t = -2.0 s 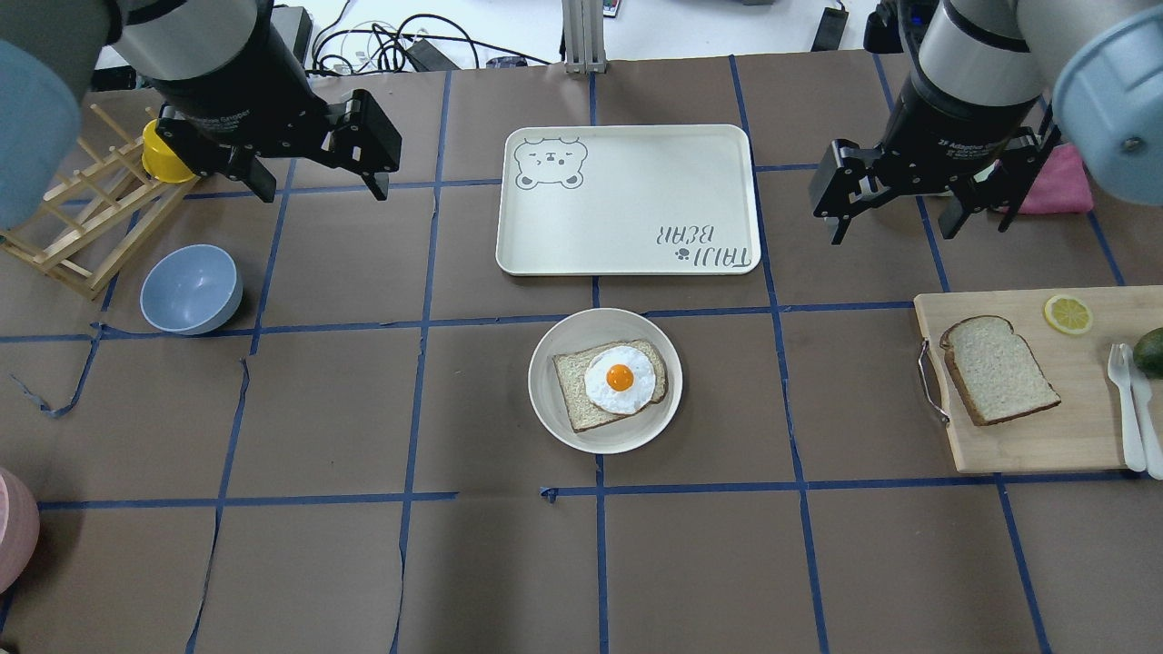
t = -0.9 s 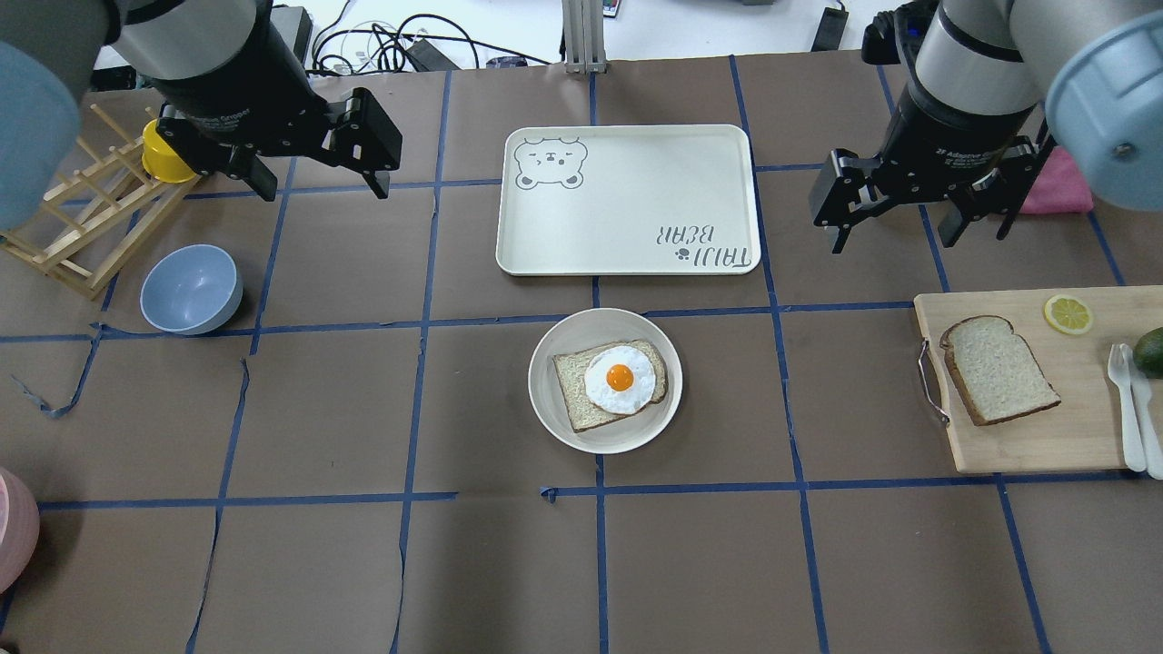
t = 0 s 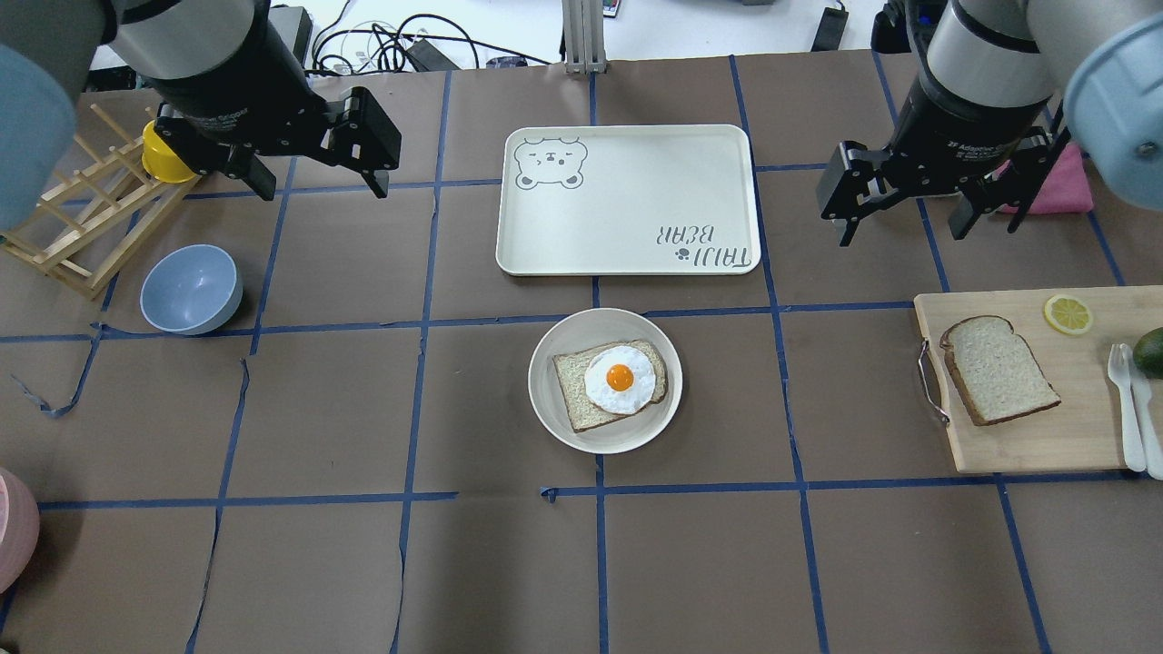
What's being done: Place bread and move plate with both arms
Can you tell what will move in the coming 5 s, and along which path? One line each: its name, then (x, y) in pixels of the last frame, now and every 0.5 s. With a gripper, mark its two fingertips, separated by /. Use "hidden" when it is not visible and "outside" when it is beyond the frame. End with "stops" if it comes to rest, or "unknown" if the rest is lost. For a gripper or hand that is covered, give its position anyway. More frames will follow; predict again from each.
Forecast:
robot's right gripper: (845, 238)/(950, 232) (846, 240)/(949, 234) (841, 246)/(942, 240) (854, 258)/(949, 256) (903, 293)/(988, 291) (928, 322)/(999, 320) (941, 343)/(995, 342) (939, 354)/(985, 353) (941, 358)/(984, 357) (953, 361)/(971, 360) (966, 352)/(969, 351)

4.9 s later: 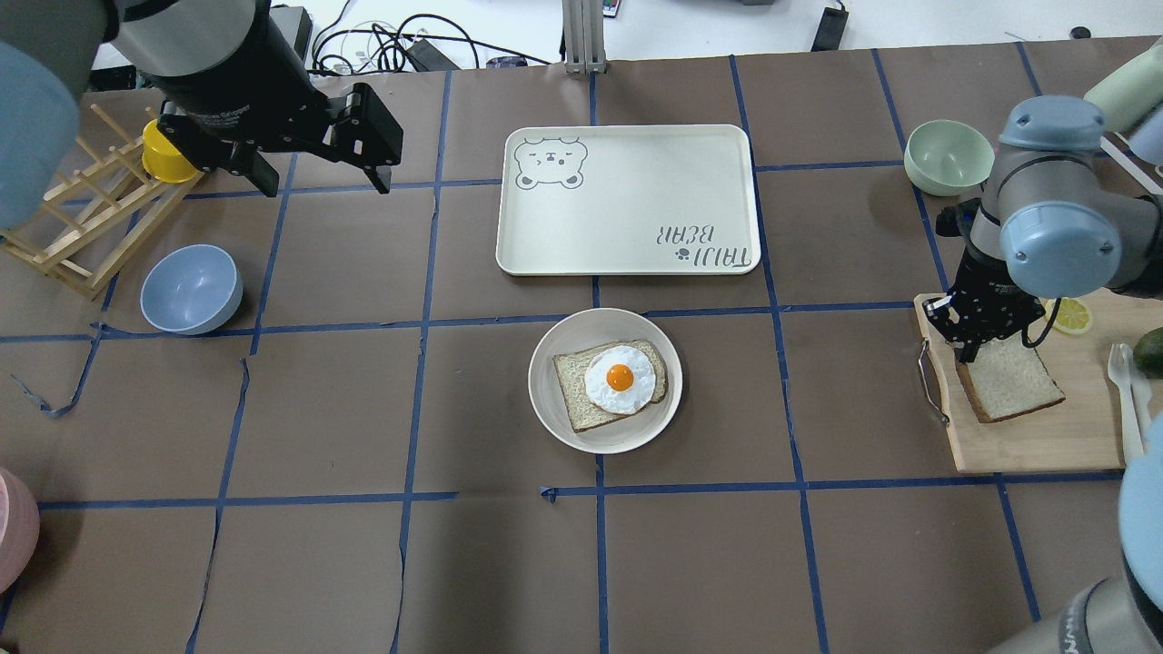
plain bread slice: (1007, 369) (1004, 344) (933, 293) (728, 333) (642, 361) (622, 373) stops
robot's right gripper: (963, 355)/(966, 355) (985, 319)/(988, 319) (897, 268)/(900, 268) (701, 297)/(704, 298) (610, 331)/(612, 332) (601, 339)/(603, 340) (596, 335)/(604, 339) (575, 300)/(631, 328) (598, 258)/(675, 276) (681, 237)/(769, 237) (753, 211)/(842, 207)

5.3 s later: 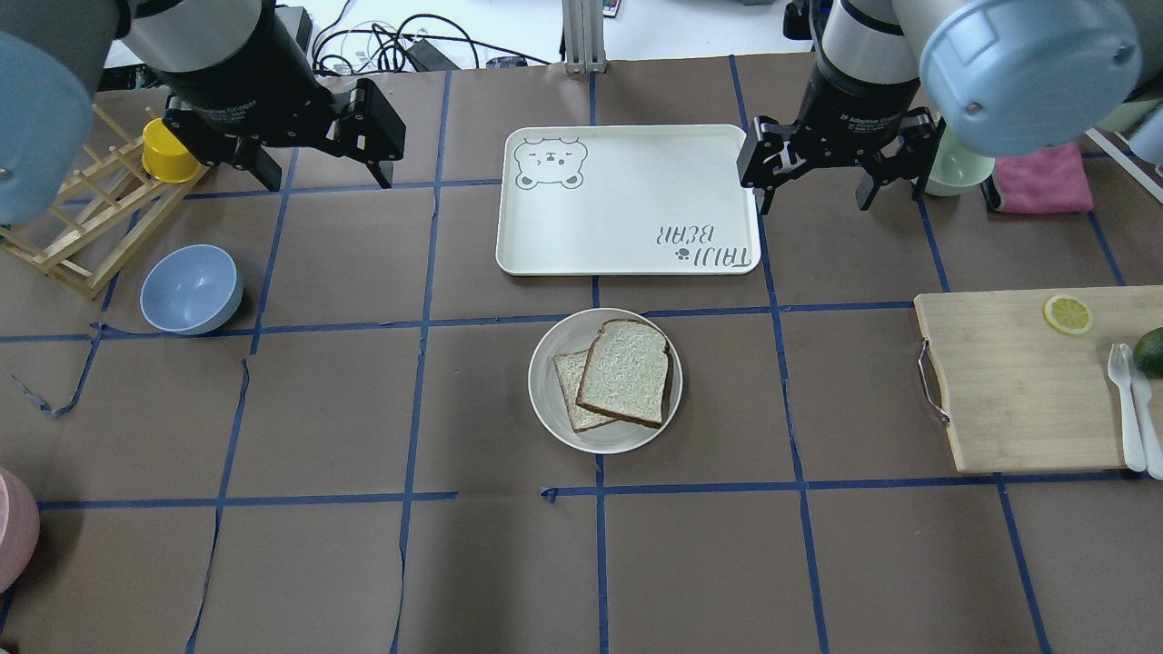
robot's left gripper: (283, 183)/(384, 179) (283, 196)/(385, 190) (286, 198)/(388, 192) (286, 195)/(388, 189) (284, 194)/(386, 187) (318, 231)/(413, 220) (423, 326)/(499, 314) (481, 380)/(548, 374) (503, 396)/(550, 392) (521, 391)/(537, 390) (519, 364)/(525, 364)
robot's right gripper: (766, 206)/(857, 203) (777, 204)/(873, 200) (784, 206)/(879, 195) (786, 205)/(881, 192) (790, 209)/(887, 195) stops

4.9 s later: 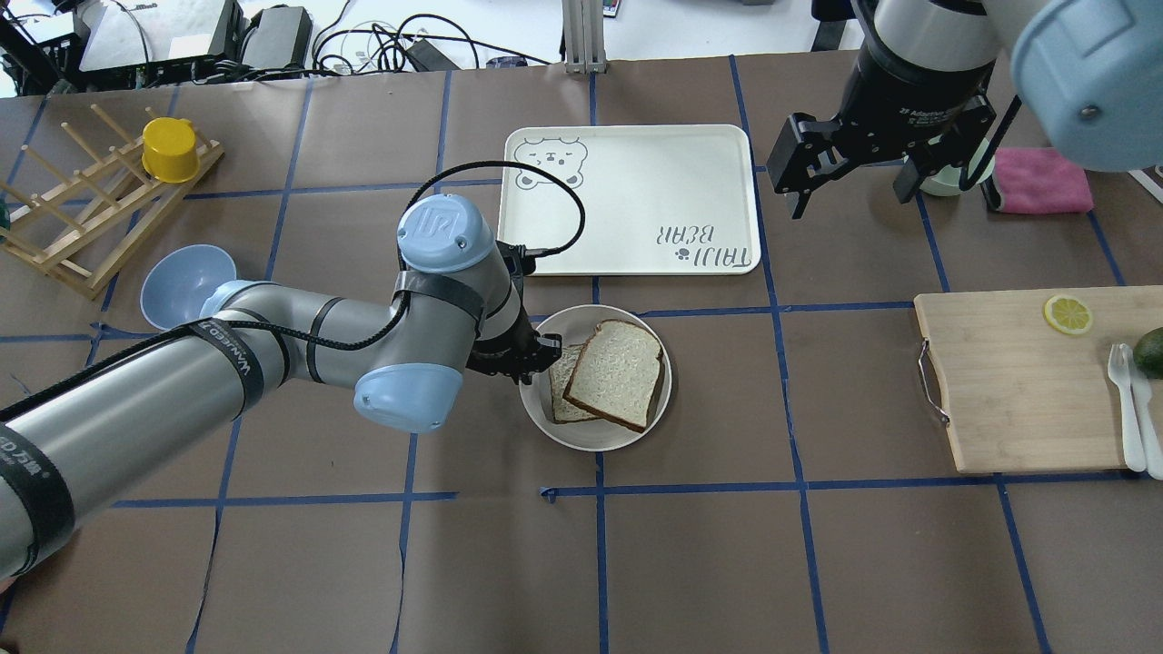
plain bread slice: (614, 376) (608, 330) (611, 263) (616, 199) (625, 167) stops
round white plate: (596, 378) (585, 334) (584, 268) (587, 207) (597, 174) stops
bread slice with egg topping: (600, 381) (588, 338) (586, 271) (591, 211) (602, 179) stops
robot's left gripper: (521, 373)/(527, 373) (512, 338)/(516, 338) (511, 271)/(513, 270) (519, 218)/(522, 216) (534, 184)/(536, 183) (537, 190)/(540, 189) (516, 194)/(549, 180) (458, 186)/(525, 163) (409, 193)/(490, 170) (347, 223)/(441, 207) (312, 235)/(412, 225)
robot's right gripper: (796, 209)/(895, 196) (805, 211)/(905, 195) (807, 211)/(907, 195) (807, 209)/(908, 194) (807, 208)/(908, 192) (810, 210)/(911, 193) (826, 212)/(927, 193) (823, 209)/(925, 190) (809, 204)/(912, 194) stops

